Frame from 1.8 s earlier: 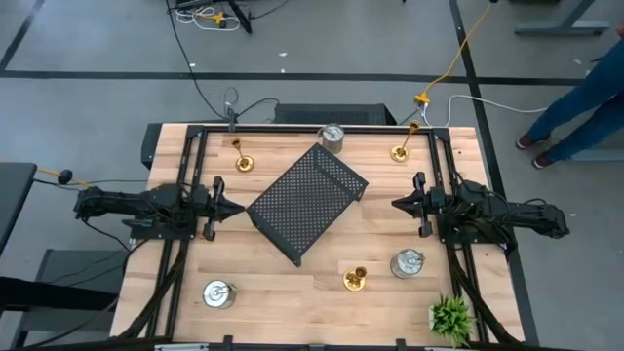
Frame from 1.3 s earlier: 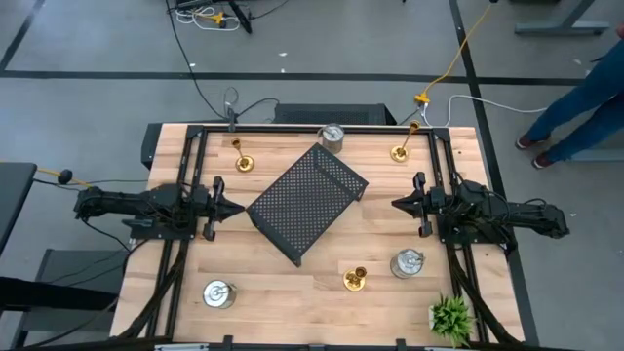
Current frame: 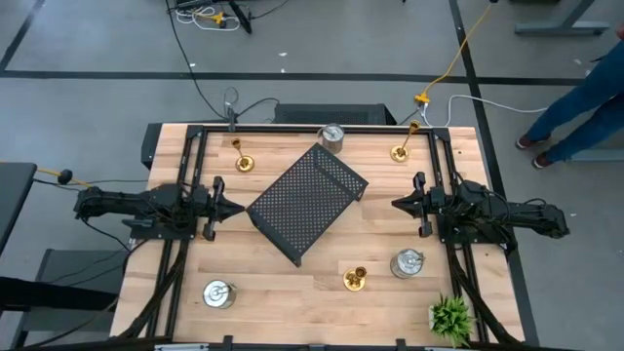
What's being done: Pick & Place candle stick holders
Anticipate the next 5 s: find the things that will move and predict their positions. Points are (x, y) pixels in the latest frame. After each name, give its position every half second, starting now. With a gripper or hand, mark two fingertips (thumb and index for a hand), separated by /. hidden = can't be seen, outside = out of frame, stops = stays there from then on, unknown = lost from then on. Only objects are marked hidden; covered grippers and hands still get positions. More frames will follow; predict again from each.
human hand: outside outside outside outside outside outside outside outside outside (597, 43)/(591, 44) (567, 36)/(560, 39)

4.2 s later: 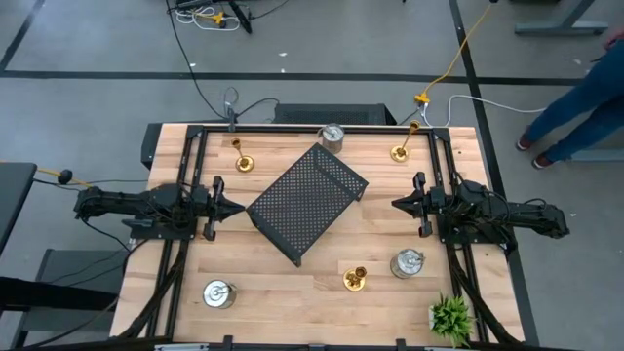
human hand: (610, 48)/(605, 49) (588, 39)/(582, 41) (553, 34)/(546, 37) (550, 33)/(543, 35) (555, 32)/(548, 35) (561, 31)/(554, 33) (565, 28)/(559, 30) (589, 27)/(584, 29) (606, 27)/(602, 28) outside outside
robot's left gripper: (244, 208)/(244, 209) (244, 208)/(244, 209) (243, 193)/(242, 202) (242, 185)/(243, 202) (244, 179)/(247, 195) (242, 166)/(250, 180) (239, 160)/(250, 170) (228, 155)/(241, 164) (230, 152)/(243, 161) (233, 148)/(247, 157) (231, 147)/(247, 157)

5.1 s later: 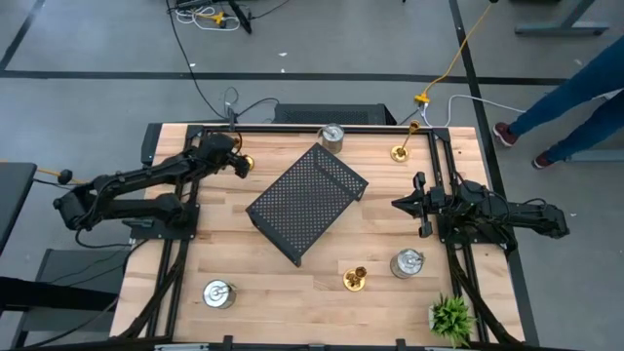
gold candlestick holder: (243, 158) (243, 158) (243, 158) (243, 158) (243, 157) (243, 157) (244, 156) (249, 138) (250, 128) (261, 137) (276, 155)
human hand: outside outside outside (589, 38)/(583, 40) (598, 7)/(593, 8) outside outside outside outside outside outside
robot's left gripper: (233, 145)/(249, 156) (235, 139)/(252, 151) (236, 136)/(253, 148) (239, 138)/(252, 147) (242, 137)/(250, 143) (242, 137)/(250, 143) (243, 138)/(250, 142) (245, 119)/(253, 123) (245, 105)/(252, 110) (254, 110)/(260, 116) (274, 129)/(278, 136)

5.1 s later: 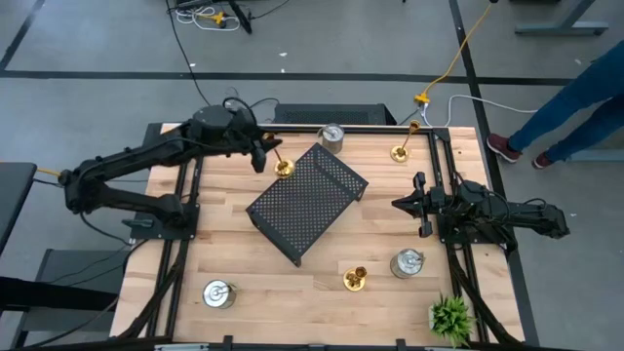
gold candlestick holder: (279, 159) (286, 165) (292, 167) (299, 169) stops
robot's left gripper: (278, 132)/(282, 139) (285, 139)/(288, 147) (297, 133)/(300, 143) (307, 145)/(309, 154) (310, 149)/(312, 158) (309, 145)/(311, 154) stops

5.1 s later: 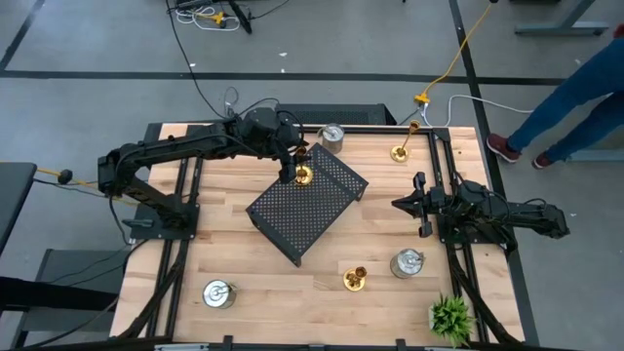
gold candlestick holder: (302, 168) (302, 168) (302, 168) (302, 168) (302, 168) (302, 168) (302, 168) (302, 166) (300, 163) (304, 155) (310, 148)
human hand: outside (605, 40)/(599, 43) (578, 49)/(571, 53) (551, 60)/(545, 65) (539, 60)/(531, 66) (533, 24)/(527, 27) (520, 5)/(514, 7) outside outside outside outside
robot's left gripper: (309, 144)/(311, 157) (308, 142)/(312, 160) (306, 139)/(310, 161) (291, 146)/(294, 168) (290, 153)/(292, 168) (301, 151)/(303, 163) (307, 146)/(309, 159) (307, 147)/(309, 159) (308, 148)/(309, 156) (314, 141)/(316, 149) (317, 129)/(319, 136)

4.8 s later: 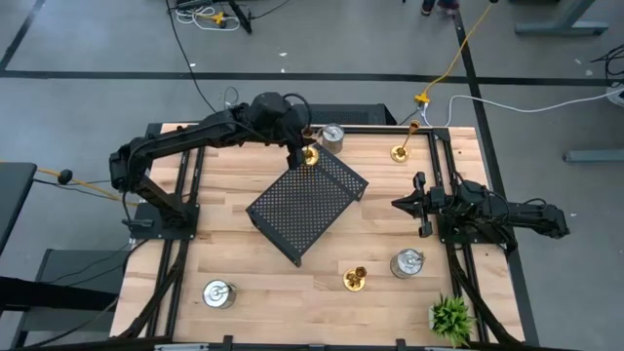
robot's left gripper: (314, 133)/(316, 140) (320, 131)/(322, 138) (322, 130)/(325, 136) (325, 135)/(327, 142) (324, 134)/(327, 140) (324, 134)/(327, 141) (325, 134)/(327, 141) (323, 130)/(328, 144) (313, 132)/(318, 149) (306, 140)/(310, 152) (309, 147)/(310, 150)

